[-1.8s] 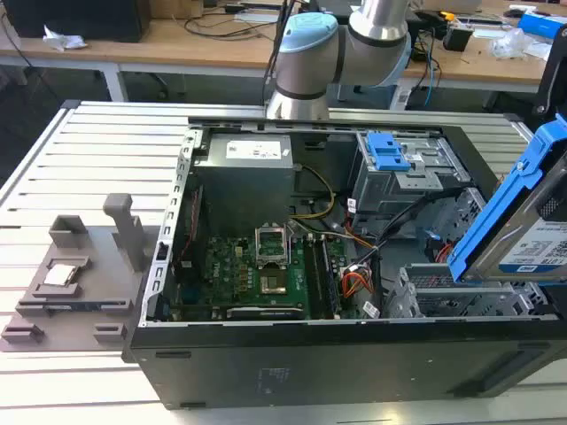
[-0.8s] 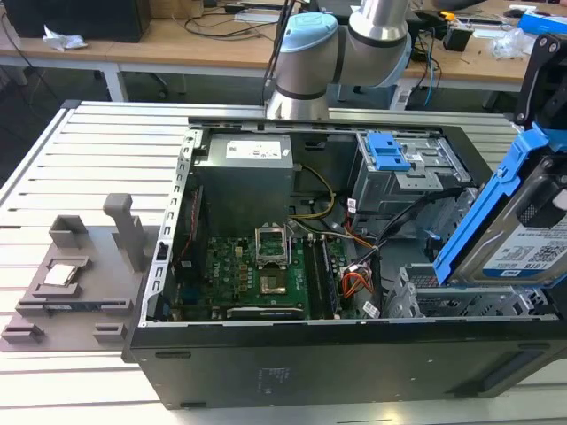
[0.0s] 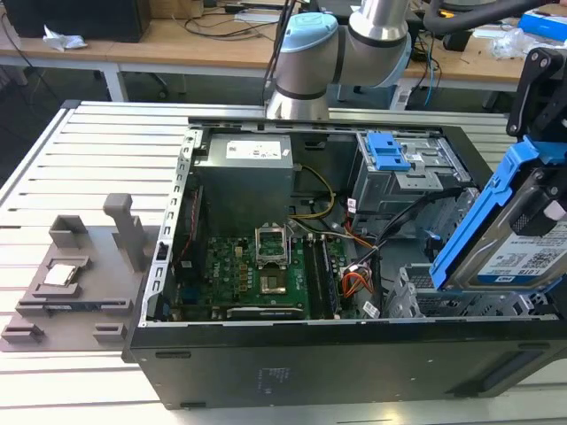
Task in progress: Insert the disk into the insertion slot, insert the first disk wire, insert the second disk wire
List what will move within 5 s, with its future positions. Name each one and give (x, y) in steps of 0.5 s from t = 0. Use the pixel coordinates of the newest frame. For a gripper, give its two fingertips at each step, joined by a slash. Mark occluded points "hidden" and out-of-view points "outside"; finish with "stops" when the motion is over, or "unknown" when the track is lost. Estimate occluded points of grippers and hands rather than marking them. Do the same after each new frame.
hard disk in blue caddy: (525, 223) (520, 228) (516, 233) (513, 236) (509, 235) (505, 229) (497, 220) (493, 220) (490, 225) (488, 229) (486, 233)
gripper: (511, 198)/(529, 223) (507, 203)/(525, 228) (504, 207)/(522, 233) (501, 212)/(518, 237) (498, 216)/(514, 241) (492, 207)/(507, 231) (479, 194)/(493, 216) (476, 197)/(490, 219) (475, 202)/(488, 223) (472, 205)/(485, 227) (470, 210)/(482, 231)

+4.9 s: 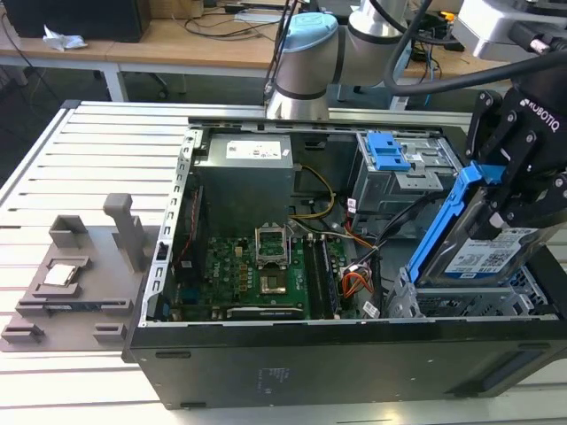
hard disk in blue caddy: (486, 232) (483, 238) (480, 242) (478, 245) (473, 251) (471, 255) (469, 258) (468, 260) (451, 288) (442, 303) (439, 310)
gripper: (470, 209)/(483, 230) (468, 213)/(480, 234) (465, 217)/(477, 238) (463, 220)/(475, 241) (460, 226)/(471, 247) (457, 229)/(468, 250) (455, 233)/(466, 254) (454, 235)/(465, 256) (454, 234)/(465, 256) (453, 232)/(466, 259) (456, 240)/(462, 251)

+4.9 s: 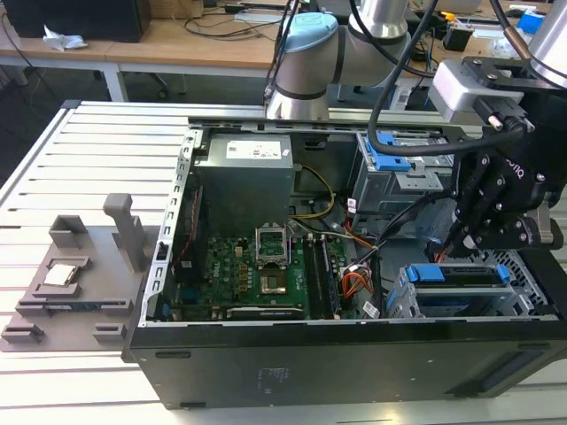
gripper: (454, 235)/(465, 256) (459, 245)/(459, 246) (459, 245)/(459, 246) (466, 244)/(466, 244) (473, 244)/(473, 245) (474, 247)/(474, 247) (473, 251)/(473, 251) (475, 253)/(475, 253) (475, 253)/(475, 253) (475, 253)/(475, 253) (471, 246)/(479, 260)

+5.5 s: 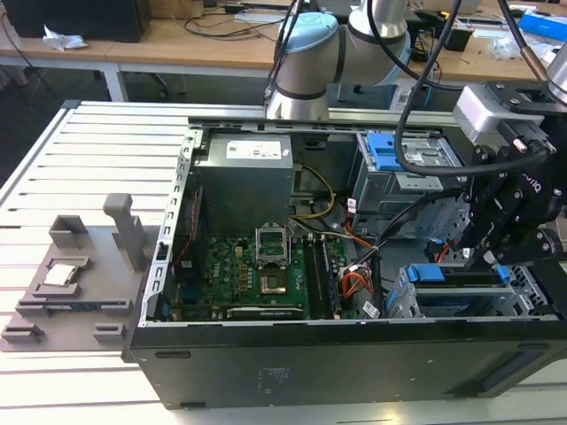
gripper: (469, 242)/(480, 262) (465, 232)/(476, 251) (473, 231)/(484, 250) (483, 231)/(494, 249) (488, 230)/(500, 249) (493, 229)/(505, 248) (497, 230)/(509, 248) (495, 231)/(507, 249) (495, 232)/(507, 249) (500, 239)/(503, 244) (500, 239)/(503, 244)

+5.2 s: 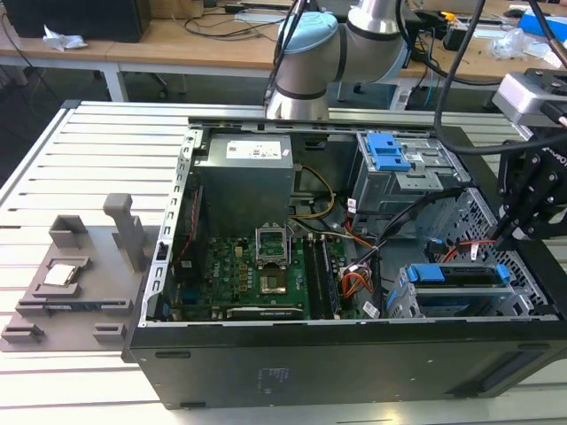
red and orange power cable with black connector: (478, 244) (469, 243) (462, 243) (461, 246) (462, 248) (461, 250) (461, 252) (460, 253) stops
gripper: (502, 237)/(505, 241) (491, 235)/(495, 240) (483, 236)/(487, 241) (483, 243)/(486, 248) (484, 247)/(488, 253) (485, 251)/(488, 256) (485, 254)/(488, 259) (484, 255)/(487, 260) (480, 254)/(483, 260) (476, 254)/(479, 260) (474, 255)/(477, 260)

